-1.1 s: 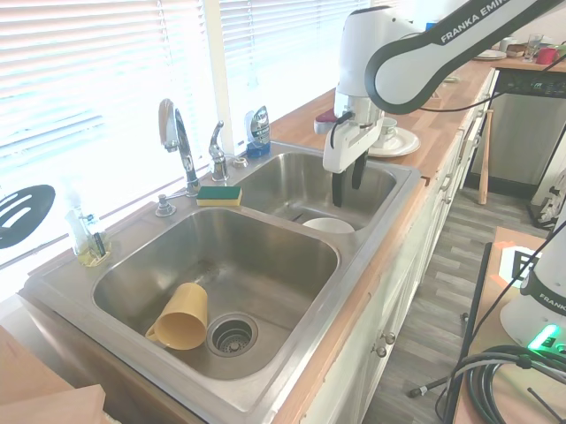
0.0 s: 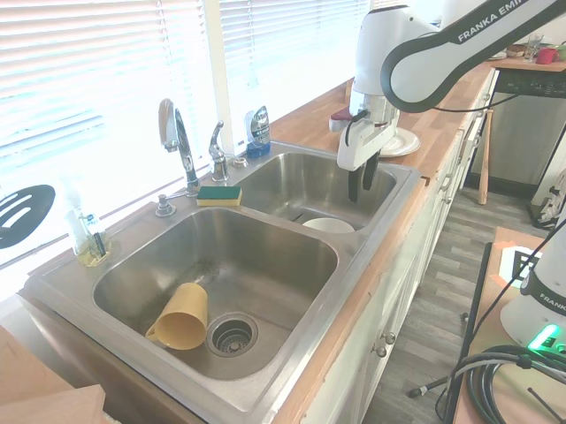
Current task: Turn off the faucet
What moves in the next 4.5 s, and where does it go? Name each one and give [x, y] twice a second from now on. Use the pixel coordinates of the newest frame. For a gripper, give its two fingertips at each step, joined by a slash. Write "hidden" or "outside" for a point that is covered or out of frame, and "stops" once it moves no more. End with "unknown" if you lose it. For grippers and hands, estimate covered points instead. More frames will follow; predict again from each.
chrome faucet handle: [216, 141] [216, 141] [216, 141] [216, 141] [216, 141] [217, 142] [221, 146] [225, 149] stops
robot gripper: [353, 201]/[366, 189] [350, 194]/[356, 189] [315, 171]/[318, 170] [260, 139]/[263, 137] [223, 120]/[226, 118] [220, 125]/[223, 123] [226, 134]/[228, 132] [238, 143]/[241, 141] [265, 155]/[268, 154] [303, 178]/[306, 178]

